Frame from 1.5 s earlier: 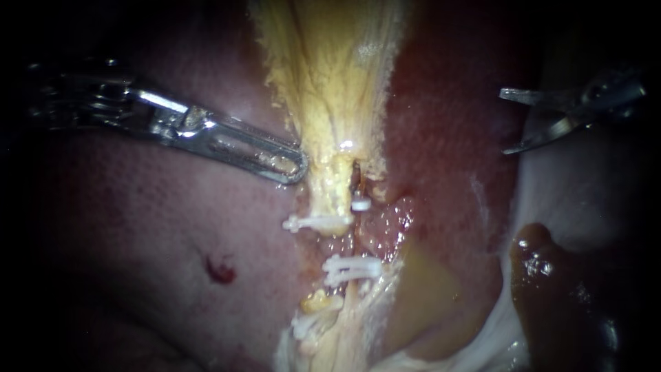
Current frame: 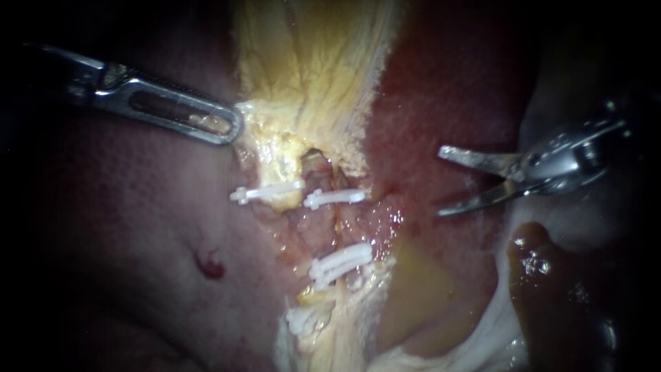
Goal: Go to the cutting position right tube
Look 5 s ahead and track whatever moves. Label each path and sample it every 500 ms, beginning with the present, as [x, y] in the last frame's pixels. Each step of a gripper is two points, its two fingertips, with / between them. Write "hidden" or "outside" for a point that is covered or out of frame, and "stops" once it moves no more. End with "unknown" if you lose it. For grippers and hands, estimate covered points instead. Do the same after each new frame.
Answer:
pair of white surgical clips: [341, 265] [342, 265] [342, 266] [342, 266] [343, 266] [343, 266] [342, 267] [337, 271] [333, 274] stops
right gripper: [440, 151]/[438, 213] [384, 197]/[381, 252] [342, 211]/[336, 262] [338, 212]/[331, 261] [342, 211]/[335, 260] [346, 211]/[340, 258] [325, 213]/[321, 261] [305, 219]/[309, 268] [292, 223]/[301, 274] [284, 224]/[294, 276] [278, 233]/[295, 285]

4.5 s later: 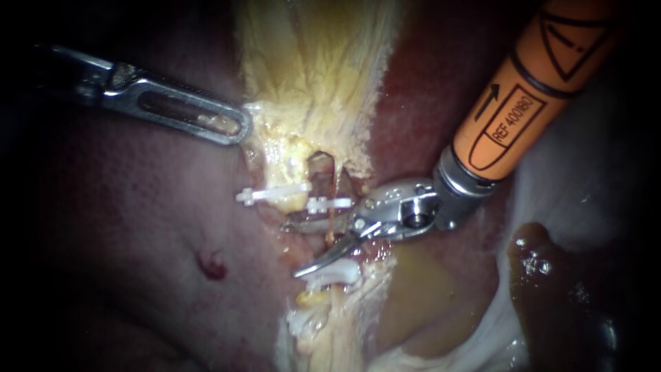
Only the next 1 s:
right gripper: [284, 224]/[294, 276] [278, 233]/[295, 285] [273, 241]/[295, 294]

